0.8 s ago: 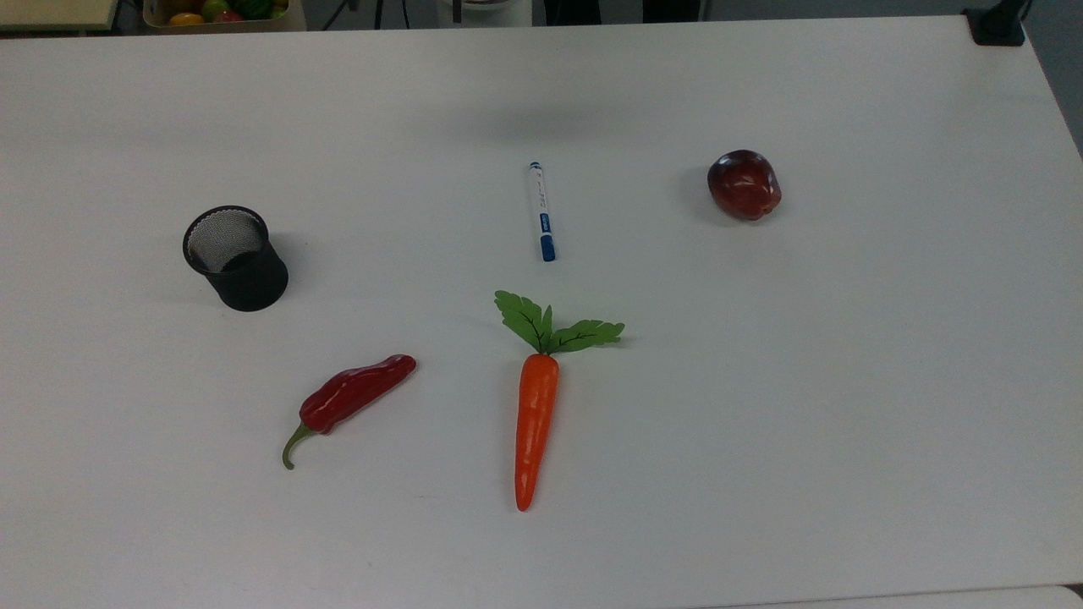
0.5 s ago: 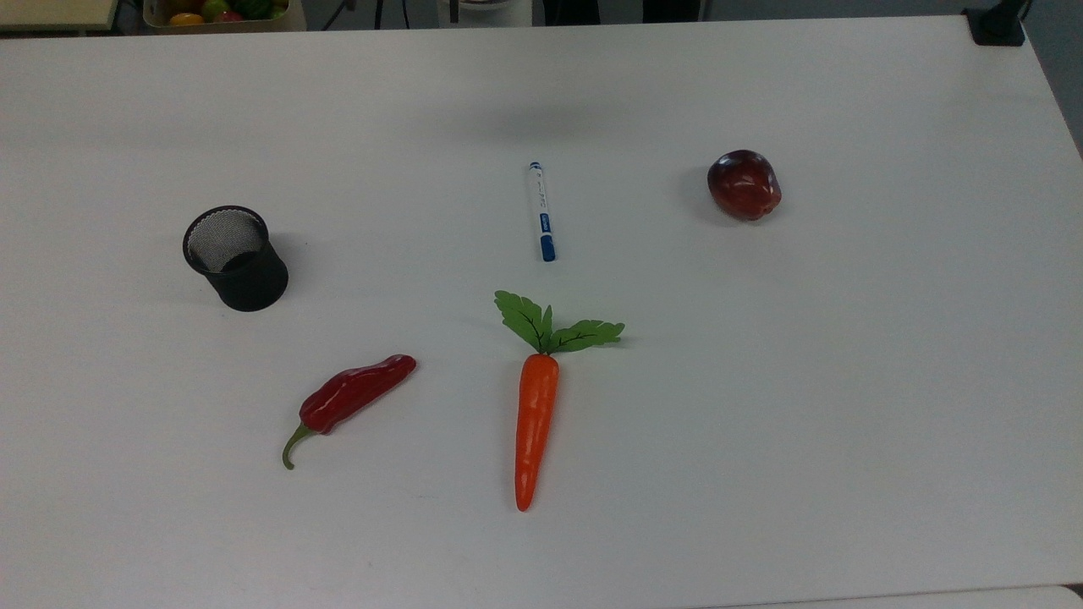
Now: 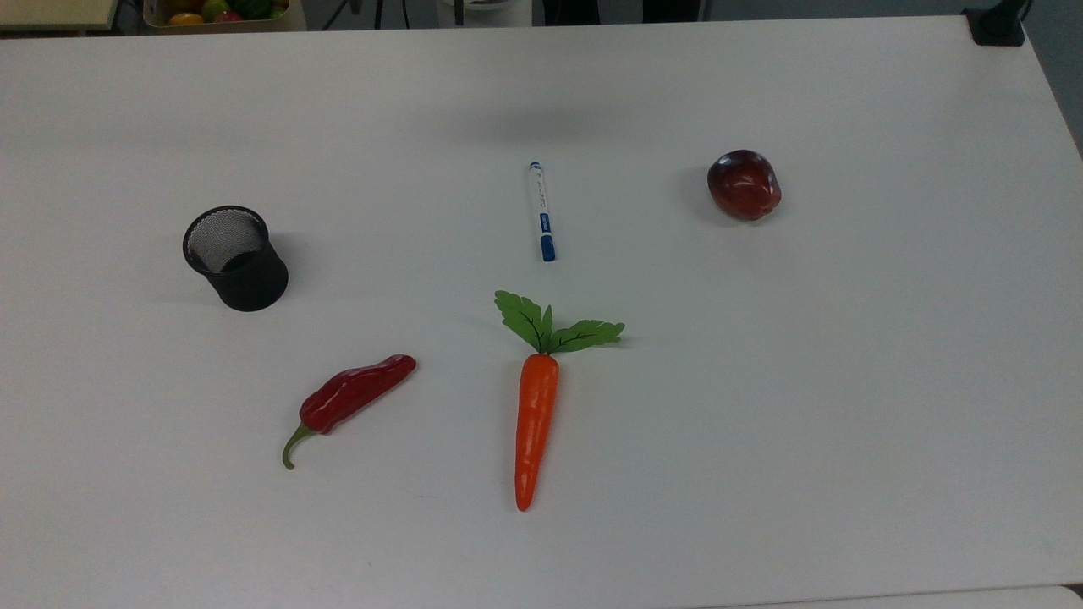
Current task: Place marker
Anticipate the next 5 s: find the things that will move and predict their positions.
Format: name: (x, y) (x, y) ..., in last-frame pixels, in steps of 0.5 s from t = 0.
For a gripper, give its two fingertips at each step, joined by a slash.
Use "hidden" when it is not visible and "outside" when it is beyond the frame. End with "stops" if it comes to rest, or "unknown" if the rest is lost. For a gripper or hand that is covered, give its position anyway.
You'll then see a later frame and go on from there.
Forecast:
white marker with blue cap: (541, 211) (541, 211) (541, 211) (541, 211) (541, 211) (544, 211) (548, 211) (552, 206) (552, 167) (550, 94) (416, 85)
black two-finger gripper: (355, 14)/(459, 24) (403, 67)/(503, 70) (460, 135)/(549, 133) (508, 196)/(587, 190) (519, 231)/(586, 227) (533, 241)/(573, 238) (543, 244)/(564, 241) (545, 238)/(562, 237) (541, 199)/(562, 198) (535, 125)/(559, 125) (396, 114)/(419, 116)

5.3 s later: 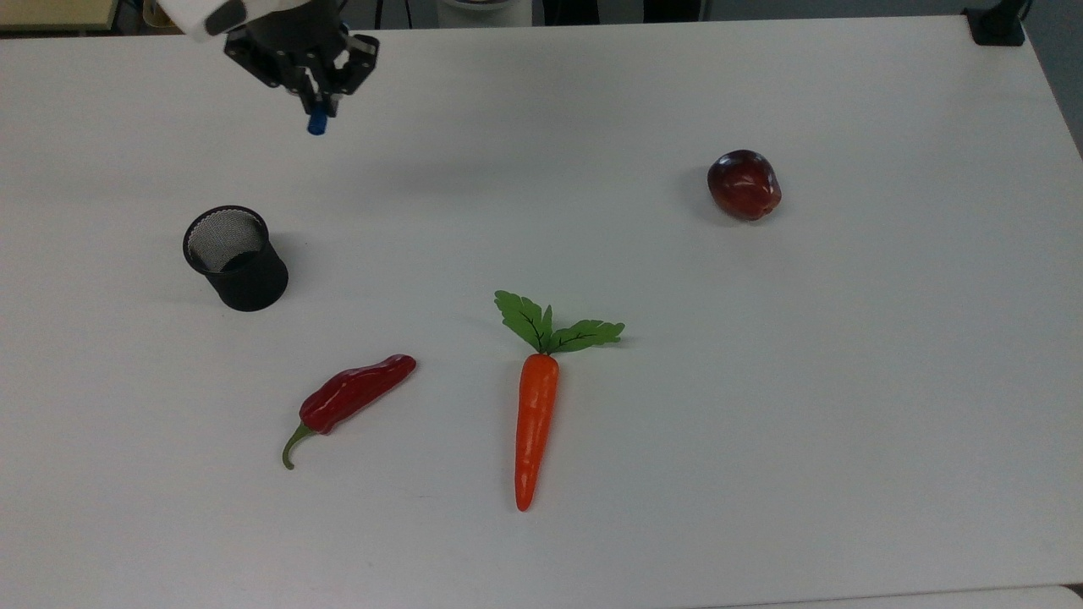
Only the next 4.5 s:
white marker with blue cap: (333, 83) (236, 112) (173, 188) (179, 224) (188, 239) (196, 252) (222, 258) (232, 261) stops
black two-finger gripper: (310, 112)/(333, 115) (212, 141)/(236, 145) (143, 207)/(165, 214) (146, 241)/(168, 248) (155, 259)/(176, 267) (164, 272)/(183, 281) (143, 257)/(204, 285) (160, 248)/(249, 282) (248, 237)/(344, 267) (332, 186)/(431, 211)

